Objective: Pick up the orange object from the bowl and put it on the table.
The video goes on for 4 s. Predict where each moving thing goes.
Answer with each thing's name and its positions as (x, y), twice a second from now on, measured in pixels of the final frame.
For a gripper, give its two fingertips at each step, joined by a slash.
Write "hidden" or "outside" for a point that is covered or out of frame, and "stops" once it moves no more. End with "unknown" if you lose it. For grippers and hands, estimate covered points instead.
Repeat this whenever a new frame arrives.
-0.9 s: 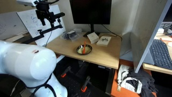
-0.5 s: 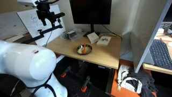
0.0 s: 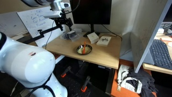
orange marker: (84, 48) (84, 48) (84, 48) (84, 48) (84, 48) (83, 48) (84, 45) (93, 45) (98, 45)
gripper: (71, 30)/(63, 30) (83, 38)/(76, 39) (84, 43)/(77, 43) (85, 47)/(79, 47) (85, 50)/(81, 50) (83, 51)/(83, 51) (84, 48)/(84, 48) (93, 46)/(93, 46) (100, 48)/(99, 48)

